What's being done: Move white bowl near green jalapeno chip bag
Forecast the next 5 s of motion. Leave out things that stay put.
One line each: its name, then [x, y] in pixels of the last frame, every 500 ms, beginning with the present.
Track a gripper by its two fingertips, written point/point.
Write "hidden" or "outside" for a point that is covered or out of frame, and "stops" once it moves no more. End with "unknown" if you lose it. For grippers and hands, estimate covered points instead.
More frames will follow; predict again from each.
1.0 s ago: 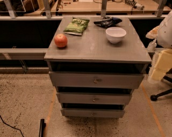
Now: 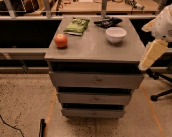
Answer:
white bowl: [116, 35] [116, 35] [116, 35] [116, 35] [116, 35] [116, 35] [116, 35] [113, 34] [104, 32] [94, 30] [88, 30]
robot gripper with yellow fingers: [142, 68]/[143, 29] [134, 57]/[139, 26] [128, 56]/[135, 29] [117, 48]/[126, 22] [110, 43]/[118, 24] [108, 43]/[117, 26] [107, 41]/[113, 30] [106, 38]/[109, 33] [101, 35]/[103, 31] [92, 34]/[95, 29] [87, 33]/[89, 28]

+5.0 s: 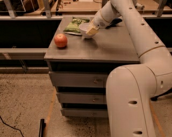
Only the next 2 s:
white bowl: [88, 30] [86, 31] [85, 33] stops
robot gripper with yellow fingers: [87, 33]/[89, 28] [85, 34]/[87, 28] [83, 37]/[85, 27] [92, 34]/[97, 16] [101, 31]/[110, 5]

